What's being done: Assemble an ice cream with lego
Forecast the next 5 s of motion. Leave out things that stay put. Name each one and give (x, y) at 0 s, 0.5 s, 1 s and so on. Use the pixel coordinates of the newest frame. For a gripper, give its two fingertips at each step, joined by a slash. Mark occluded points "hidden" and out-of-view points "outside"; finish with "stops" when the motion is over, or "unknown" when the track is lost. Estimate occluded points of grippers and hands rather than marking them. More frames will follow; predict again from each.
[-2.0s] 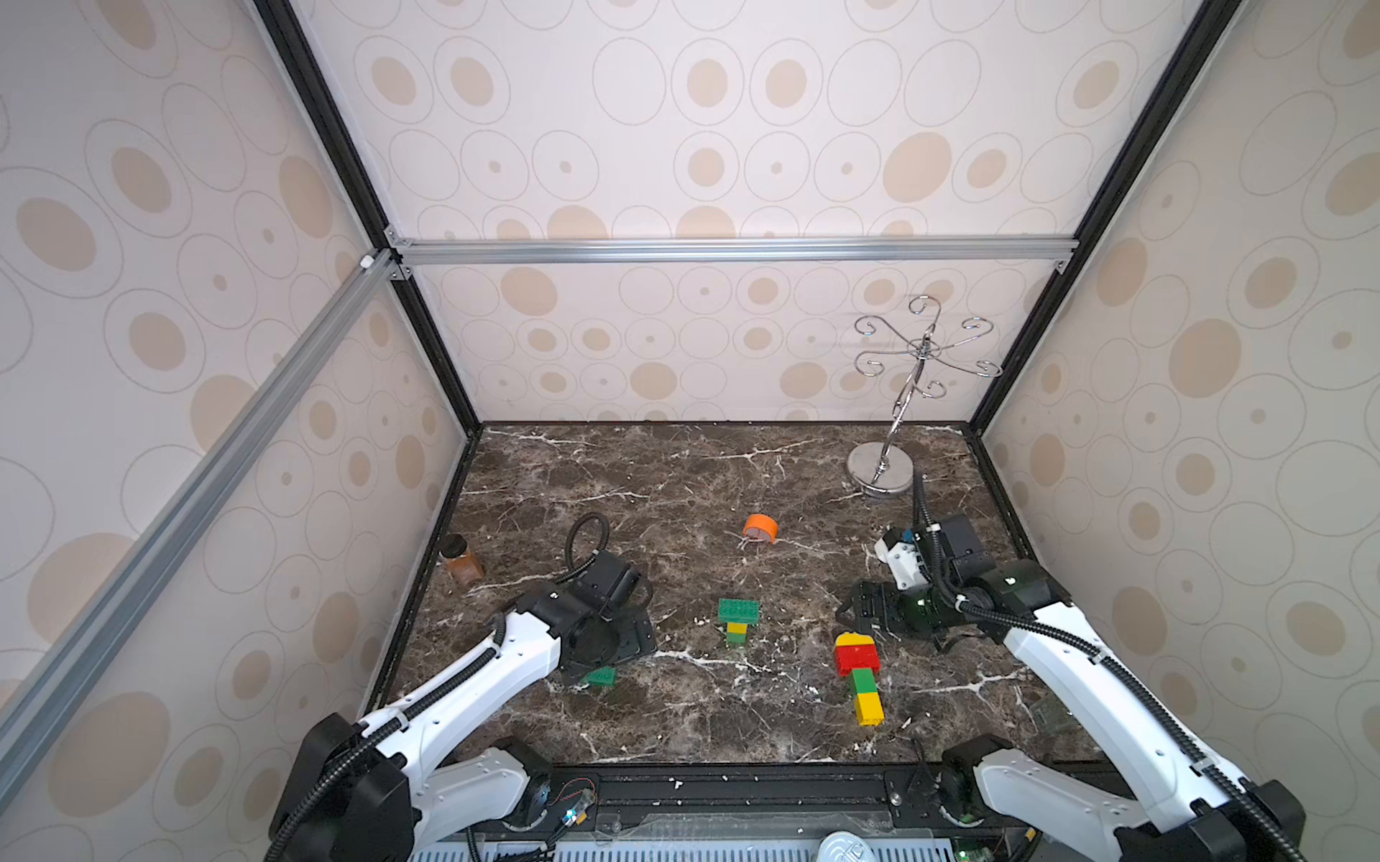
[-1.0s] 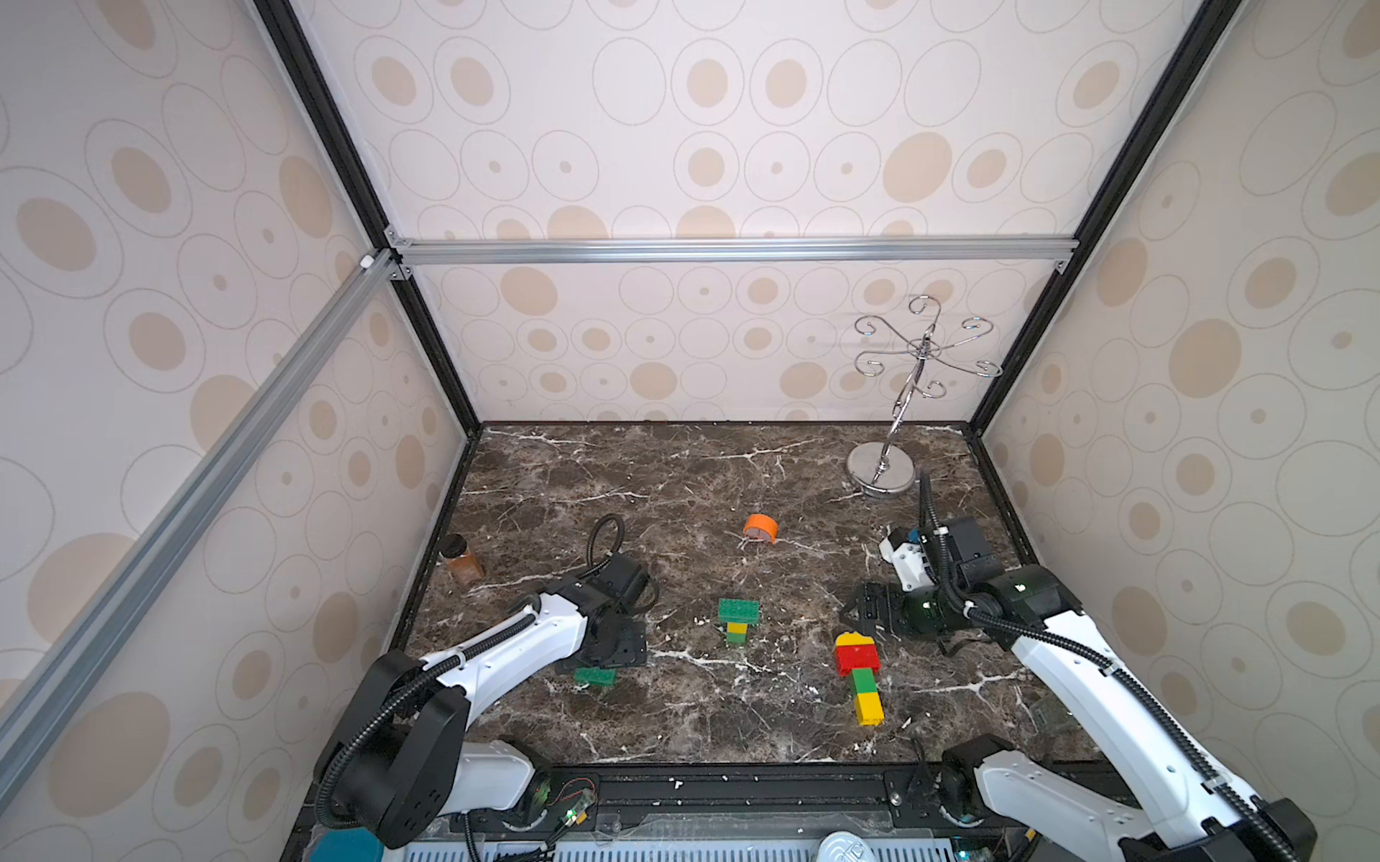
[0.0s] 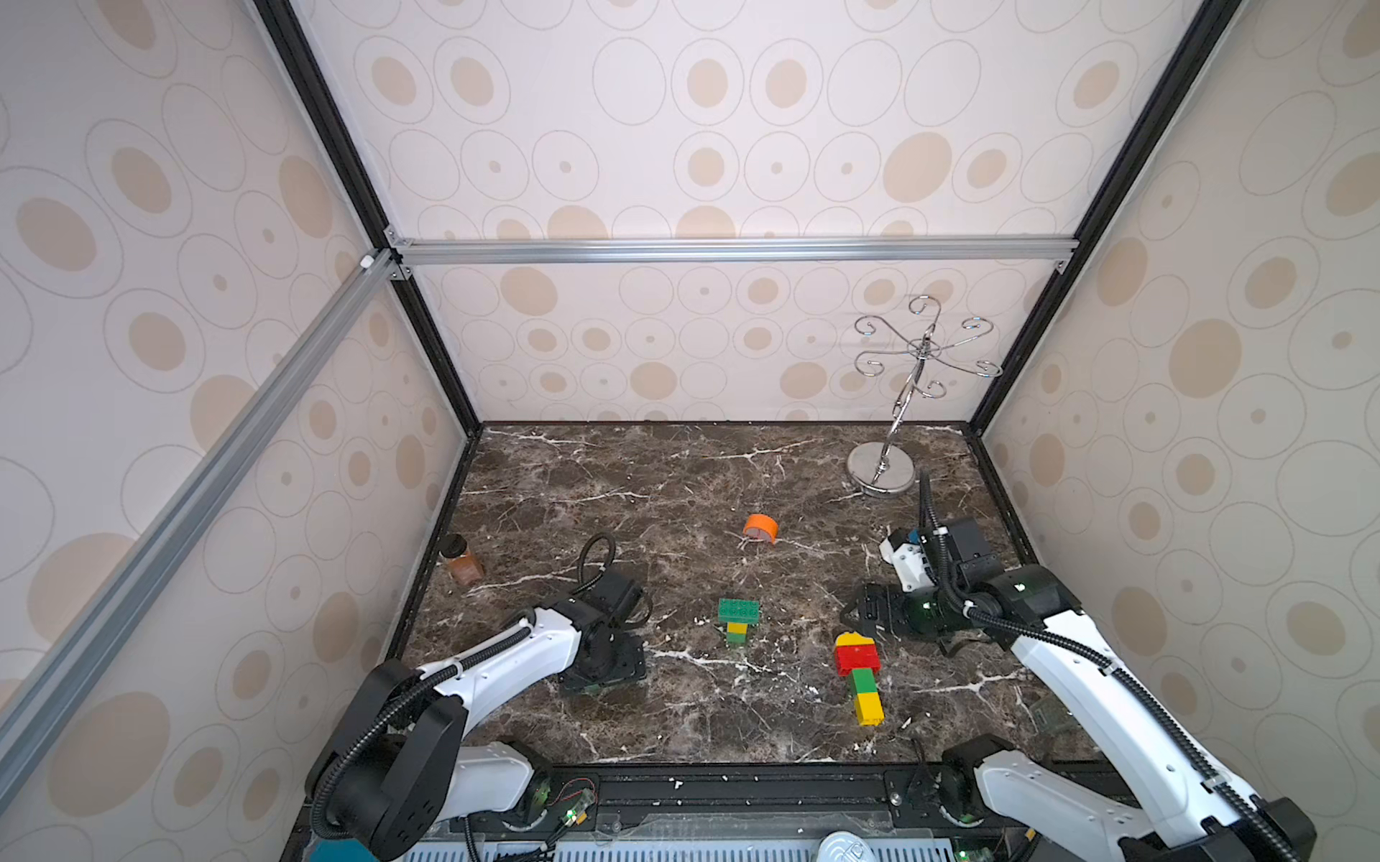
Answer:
long green lego brick: (597, 681) (604, 681) (605, 681) (615, 671) (660, 620) (731, 601) stops
robot's left gripper: (584, 684)/(635, 671) (586, 678)/(630, 668) (587, 678)/(626, 670) (588, 677)/(627, 670) (639, 612)/(678, 607) (711, 596)/(751, 597) stops

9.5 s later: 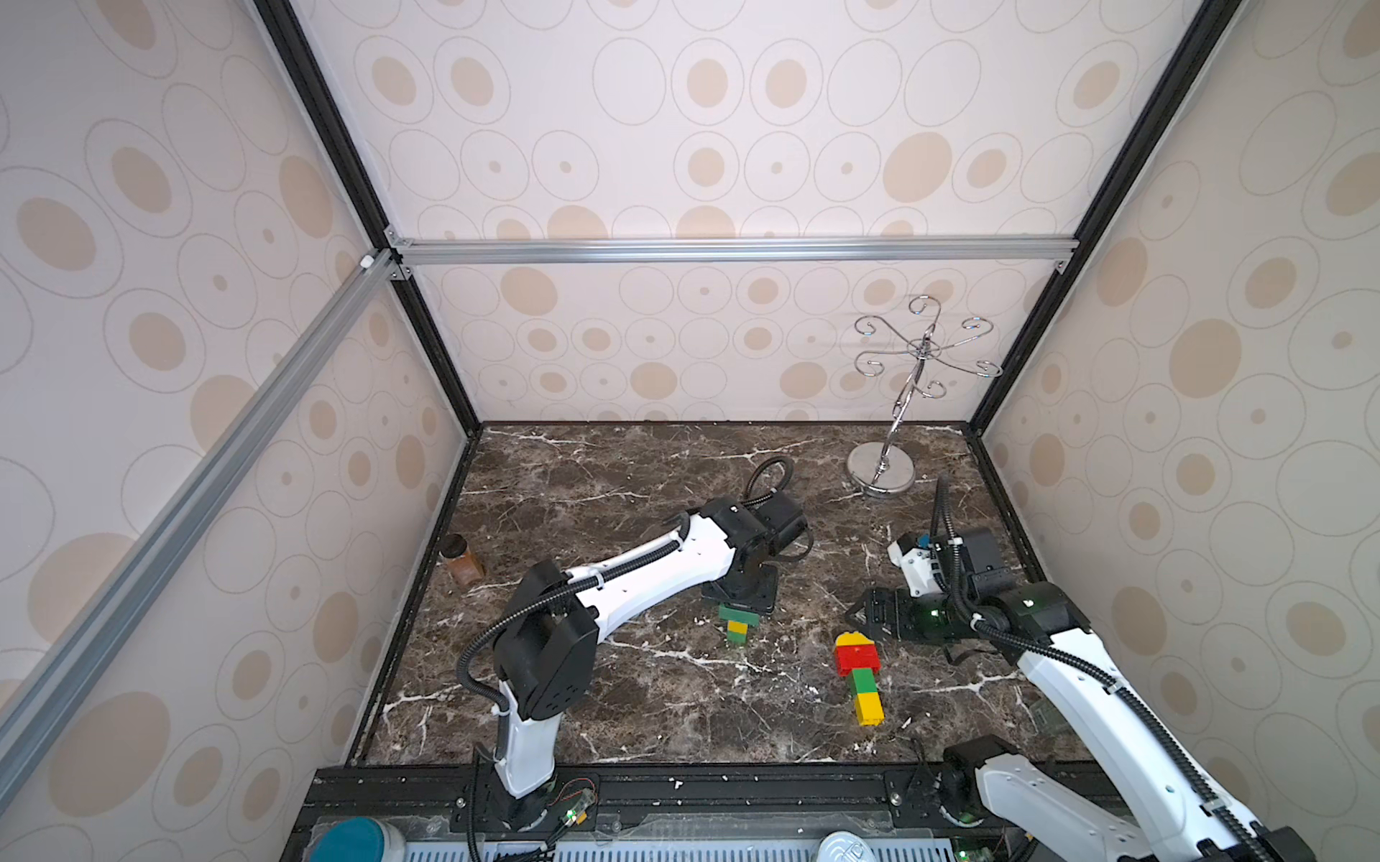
robot's left gripper: (723, 608)/(761, 615) (725, 604)/(764, 608) (721, 610)/(764, 614) (710, 618)/(768, 625) (715, 578)/(777, 581) (658, 566)/(715, 558) (639, 587)/(690, 576) stops
robot's right gripper: (851, 615)/(900, 621) (851, 615)/(900, 621) (851, 615)/(900, 621) (851, 615)/(900, 621) (842, 604)/(890, 610) (796, 547)/(837, 540) (763, 528)/(797, 512) (744, 532)/(778, 515) (739, 544)/(769, 530) (739, 544)/(766, 523) (741, 534)/(765, 515)

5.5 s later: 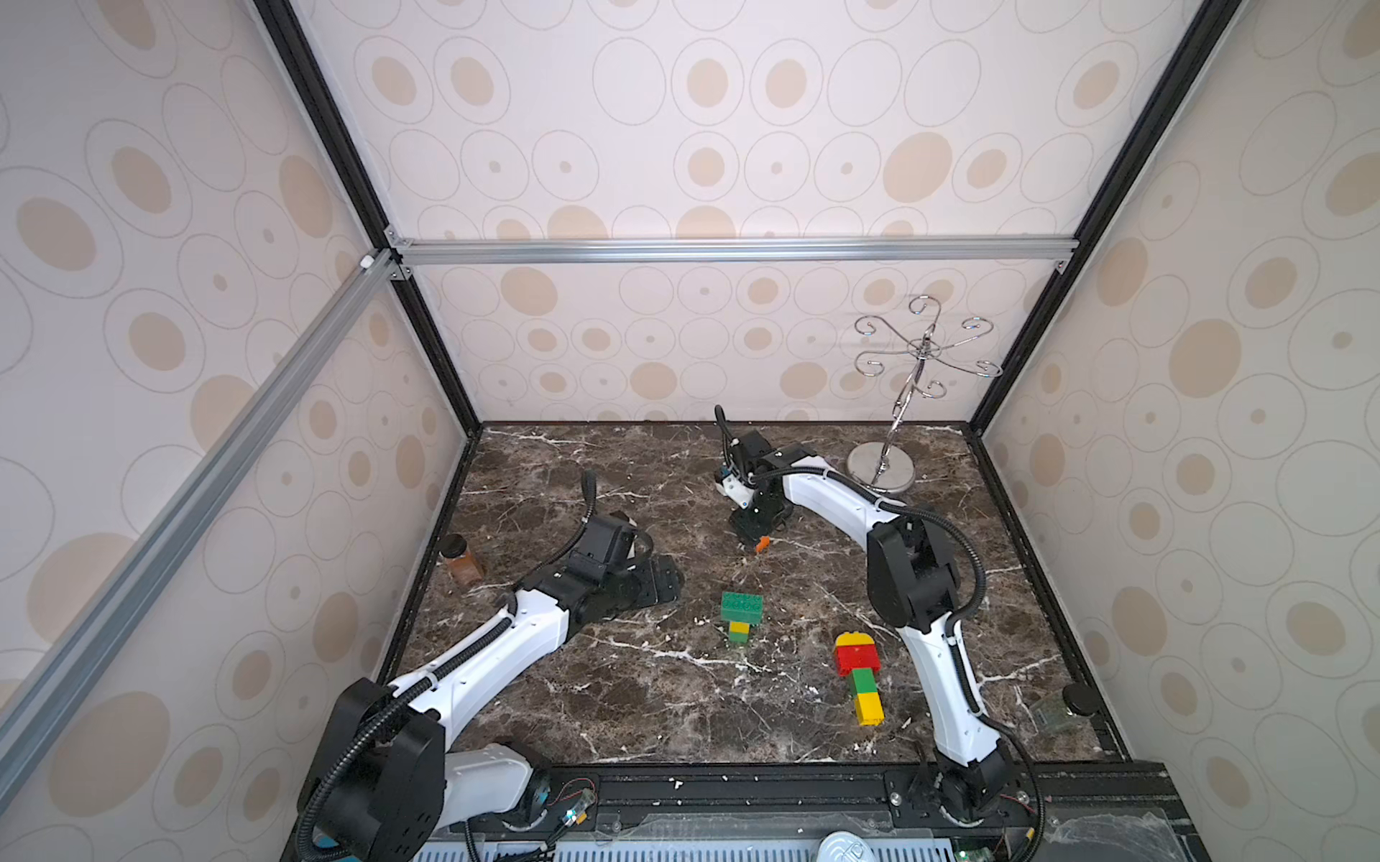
rounded orange lego brick: (757, 539) (757, 539) (762, 535) (774, 522) (759, 565) (742, 584) stops
robot's right gripper: (744, 539)/(764, 523) (747, 535)/(761, 524) (753, 534)/(763, 525) (777, 519)/(786, 508) (761, 566)/(764, 551) (743, 588)/(744, 571) (744, 590)/(746, 574) stops

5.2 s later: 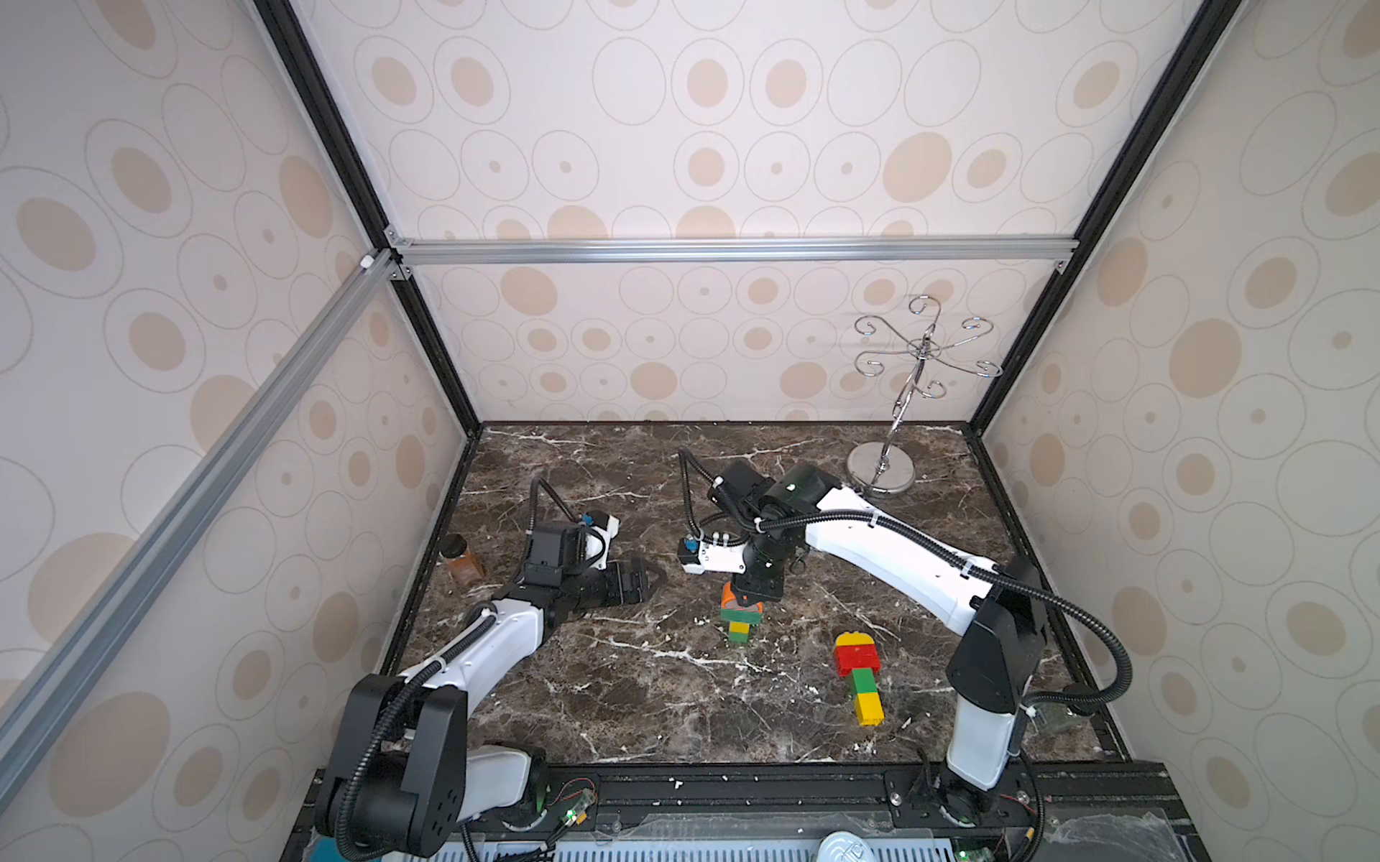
robot's right gripper: (741, 599)/(743, 583) (741, 601)/(743, 586) (742, 607)/(743, 591) (741, 604)/(741, 588) (742, 603)/(742, 587) (743, 605)/(743, 585) (755, 625)/(756, 592) (754, 624)/(758, 579) (759, 620)/(763, 574) (765, 614)/(770, 568) (776, 625)/(783, 574)

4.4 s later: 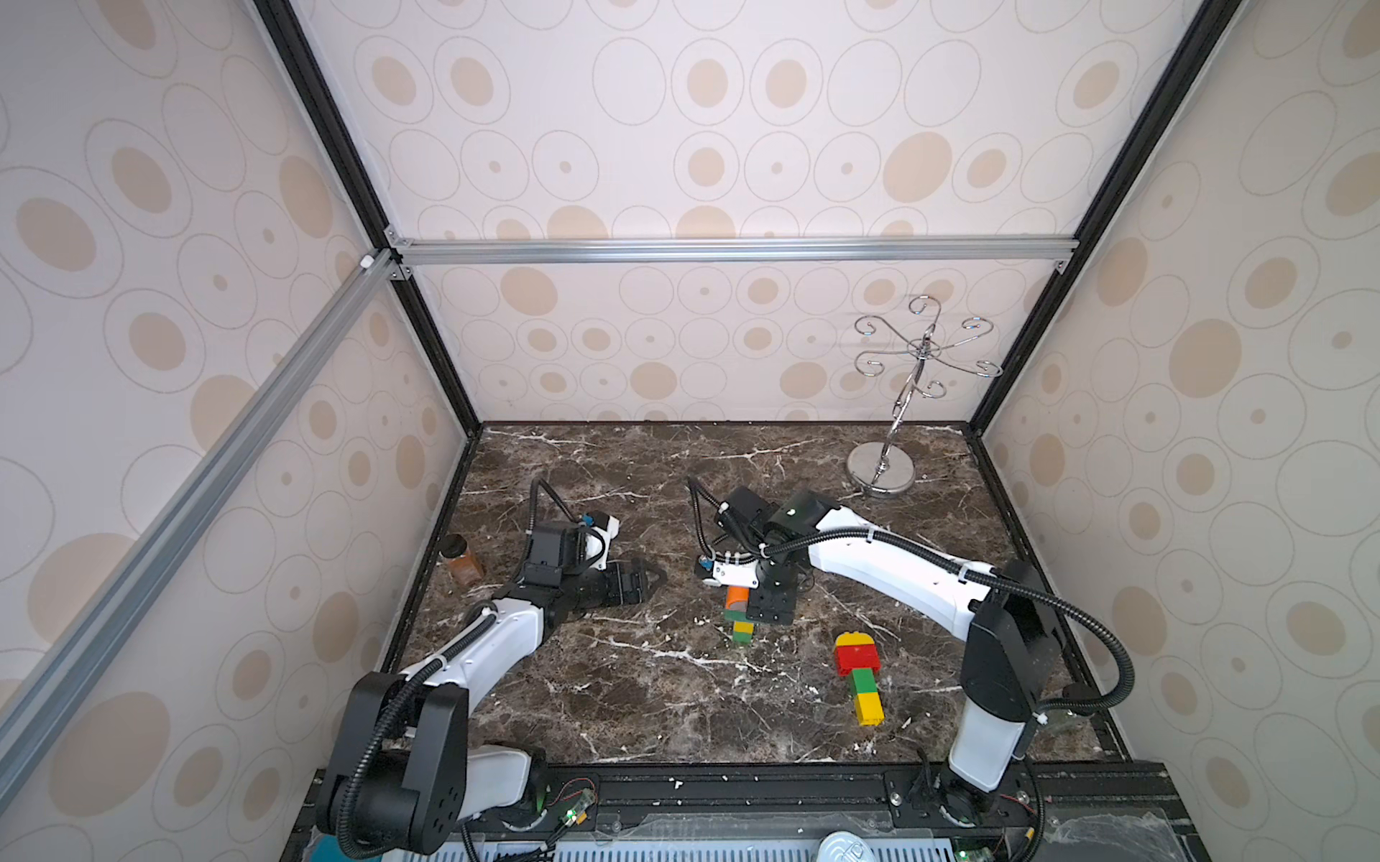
robot's right gripper: (764, 616)/(769, 570) (771, 620)/(777, 572) (774, 644)/(796, 586) (744, 630)/(794, 593) (739, 613)/(796, 594) (733, 615)/(789, 597) (727, 608)/(783, 592) stops

